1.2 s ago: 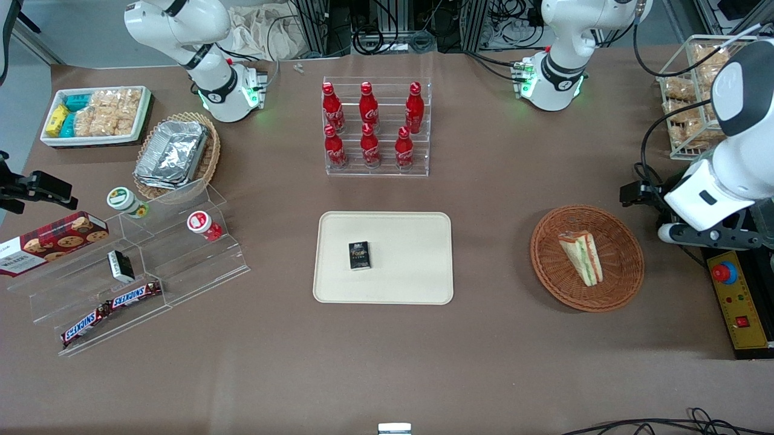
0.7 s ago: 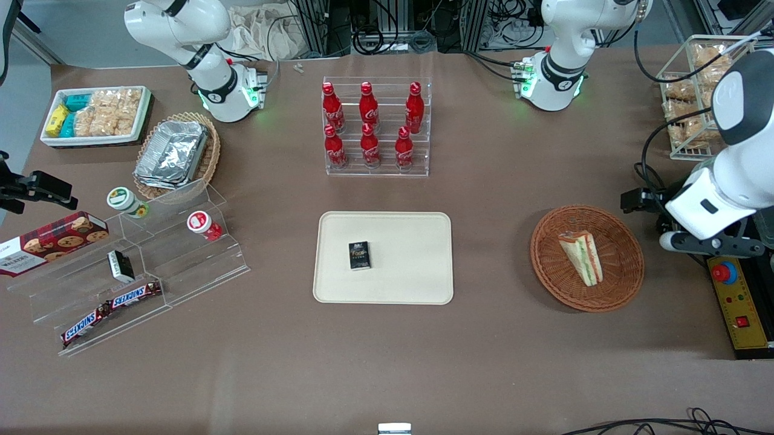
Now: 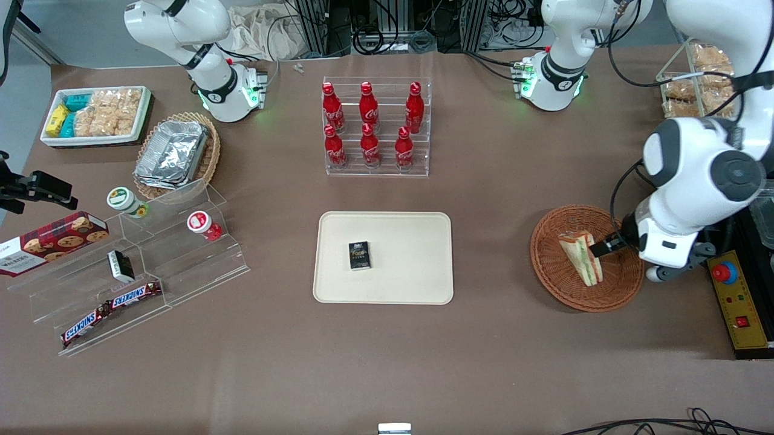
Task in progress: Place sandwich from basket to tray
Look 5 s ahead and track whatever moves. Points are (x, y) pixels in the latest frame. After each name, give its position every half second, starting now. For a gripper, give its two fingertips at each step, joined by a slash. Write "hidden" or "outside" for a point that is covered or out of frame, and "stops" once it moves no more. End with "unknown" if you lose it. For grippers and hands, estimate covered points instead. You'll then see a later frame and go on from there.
wrapped triangular sandwich: (583, 257) (583, 257) (583, 257) (583, 258) (575, 255) (546, 243) (457, 245) hidden hidden (437, 253) (437, 253)
gripper: (599, 257)/(630, 240) (586, 260)/(611, 240) (577, 264)/(602, 244) (574, 262)/(592, 247) (584, 257)/(593, 250) (552, 238)/(558, 235) (457, 236)/(463, 235) (434, 244)/(440, 243) (426, 251)/(444, 249) (416, 262)/(451, 258) (466, 269)/(505, 259)

